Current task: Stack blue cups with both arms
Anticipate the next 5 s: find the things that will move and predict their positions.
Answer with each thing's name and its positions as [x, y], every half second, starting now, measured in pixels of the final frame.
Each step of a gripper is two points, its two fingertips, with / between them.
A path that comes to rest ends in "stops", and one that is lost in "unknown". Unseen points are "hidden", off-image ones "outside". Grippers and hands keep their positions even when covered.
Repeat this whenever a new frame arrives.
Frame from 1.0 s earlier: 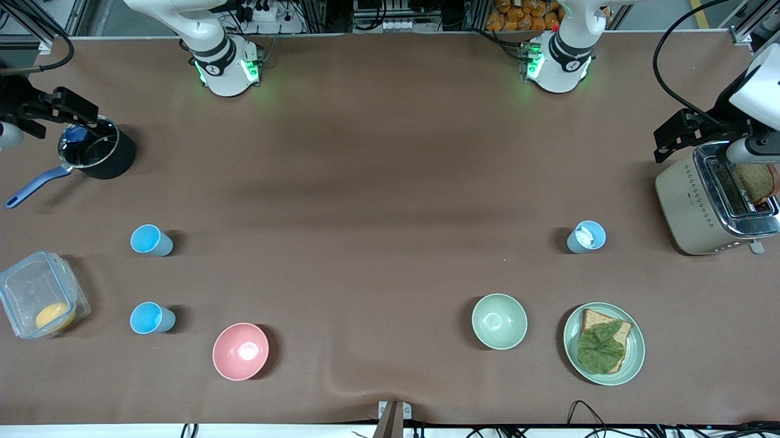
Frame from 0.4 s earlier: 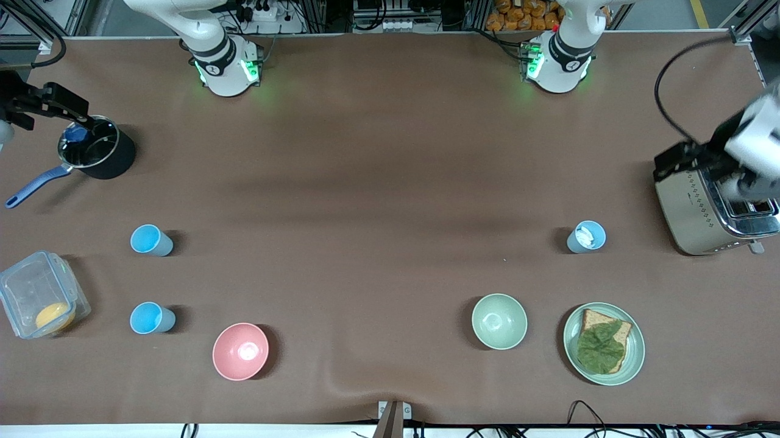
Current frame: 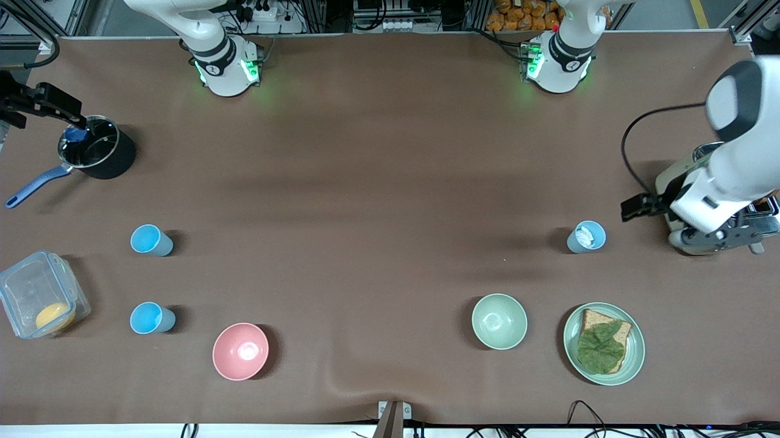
blue cup with white contents: [586, 237] [586, 237] [586, 237] [588, 239] [550, 244] [483, 236] [422, 218] [361, 200] stops
empty blue cup: [151, 240] [151, 240] [151, 240] [151, 240] [151, 240] [151, 240] [152, 240] [152, 240] [154, 236] [168, 226] [212, 200]
robot's left gripper: [624, 219]/[667, 218] [607, 228]/[642, 226] [599, 236]/[630, 233] [600, 241]/[609, 240] [573, 247]/[575, 247] [448, 217]/[449, 217] [381, 194]/[382, 193] [365, 195]/[368, 194] [357, 196]/[379, 192] [411, 189]/[451, 175] [569, 224]/[616, 211]
robot's right gripper: [28, 123]/[84, 124] [27, 150]/[78, 155] [88, 214]/[127, 217] [107, 229]/[144, 229] [122, 232]/[156, 229] [113, 241]/[146, 234] [113, 248]/[145, 237] [122, 254]/[151, 241] [137, 248]/[146, 243] [145, 233]/[146, 233] [179, 211]/[180, 210]

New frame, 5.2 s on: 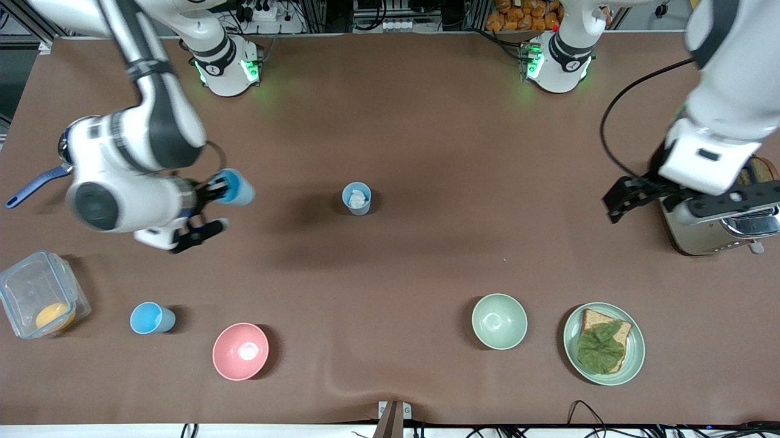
empty blue cup: [233, 187] [319, 163] [343, 180] [348, 186] [352, 191] stops
robot's left gripper: [614, 218]/[664, 208] [670, 185]/[724, 181] [671, 167]/[726, 163] [672, 165]/[727, 161] [670, 165]/[725, 162] [670, 166]/[725, 162] [671, 165]/[725, 161] [673, 163]/[728, 160] [673, 162]/[727, 158] [673, 162]/[728, 158] [676, 156]/[731, 152]
robot's right gripper: [222, 194]/[223, 193] [307, 165]/[308, 165] [331, 182]/[332, 182] [340, 185]/[341, 184] [329, 186]/[350, 184] [309, 191]/[343, 189] [255, 190]/[291, 186] [173, 189]/[210, 183] [120, 159]/[164, 150] [47, 148]/[98, 139] [28, 154]/[82, 148]

